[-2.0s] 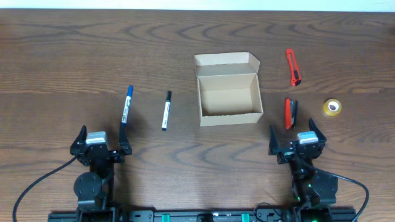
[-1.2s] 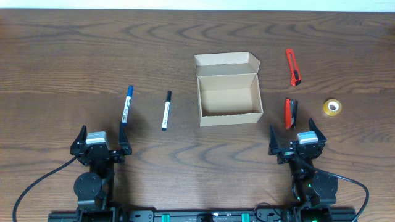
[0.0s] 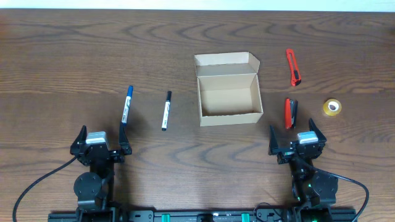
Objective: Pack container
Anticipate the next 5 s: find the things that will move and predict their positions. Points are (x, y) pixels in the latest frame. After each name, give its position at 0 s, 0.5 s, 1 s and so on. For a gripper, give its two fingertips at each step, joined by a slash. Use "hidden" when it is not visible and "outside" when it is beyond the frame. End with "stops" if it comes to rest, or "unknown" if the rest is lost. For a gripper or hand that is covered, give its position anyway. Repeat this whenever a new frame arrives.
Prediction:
robot's right gripper: (273, 126)/(307, 121) (271, 127)/(305, 120) (307, 121)/(349, 125) (309, 96)/(354, 94) (318, 77)/(359, 82) (345, 77)/(381, 92) (354, 87)/(385, 106) (347, 100)/(374, 119) (345, 104)/(371, 123) (342, 106)/(368, 125) (339, 109)/(365, 127)

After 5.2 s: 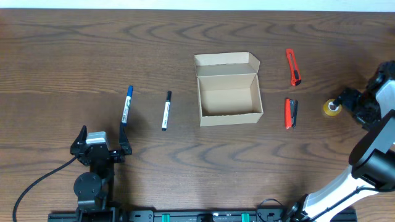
yellow tape roll: (332, 107) (332, 107) (332, 107) (332, 107) (332, 107) (336, 113) (335, 110) (334, 84) (290, 63) (247, 65) (232, 92)
robot's right gripper: (339, 107)/(365, 125) (332, 104)/(358, 120) (334, 104)/(360, 120) (339, 107)/(365, 124) (336, 109)/(362, 126) (343, 115)/(352, 121) (345, 113)/(345, 113) (340, 89)/(340, 89) (302, 42)/(302, 42) (245, 63)/(245, 63) (238, 94)/(238, 94)

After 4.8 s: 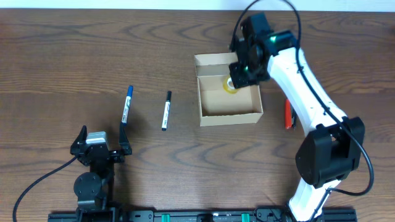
yellow tape roll: (231, 84) (233, 104) (232, 107) stops
robot's right gripper: (238, 84)/(238, 84) (238, 101)/(238, 101) (234, 102)/(243, 99) (236, 73)/(247, 69) (298, 44)/(329, 41) (307, 54)/(342, 56) (296, 88)/(330, 90) (290, 103)/(325, 105) (282, 103)/(312, 105) (281, 105)/(311, 104) (278, 111)/(305, 111)

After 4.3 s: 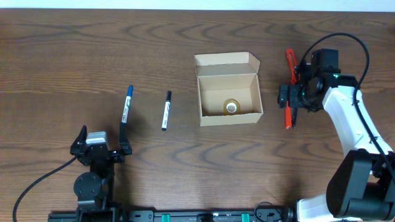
red and black stapler: (291, 113) (291, 113) (291, 113) (291, 113) (291, 113) (291, 113) (291, 113) (291, 111) (293, 60) (259, 76) (232, 89)
robot's right gripper: (282, 101)/(312, 101) (279, 109)/(308, 109) (277, 110)/(305, 110) (275, 115)/(303, 115) (277, 114)/(305, 115) (279, 113)/(304, 114) (292, 112)/(292, 112) (292, 107)/(293, 107) (286, 56)/(286, 56) (231, 73)/(231, 73) (230, 89)/(230, 89)

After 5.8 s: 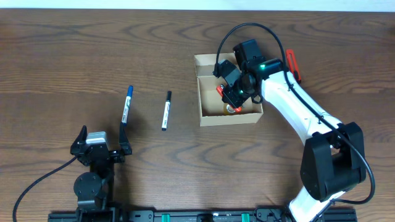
robot's right gripper: (227, 97)/(228, 97) (226, 104)/(227, 104) (222, 109)/(231, 102) (221, 91)/(232, 81) (272, 42)/(300, 31) (319, 30)/(345, 27) (299, 46)/(321, 43) (295, 58)/(314, 55) (293, 67)/(311, 64) (292, 67)/(310, 65) (287, 63)/(305, 61)

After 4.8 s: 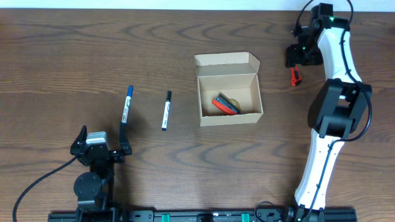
red utility knife: (294, 67) (294, 67) (294, 67) (294, 67) (293, 68) (297, 37) (286, 27) (252, 48) (227, 74) (228, 93) (228, 96)
robot's right gripper: (289, 65)/(307, 62) (288, 62)/(304, 60) (285, 68)/(301, 65) (285, 69)/(301, 66) (294, 67)/(294, 67) (292, 45)/(292, 45) (291, 4)/(291, 4) (245, 42)/(245, 42) (229, 74)/(229, 74) (229, 91)/(229, 91) (230, 98)/(230, 98)

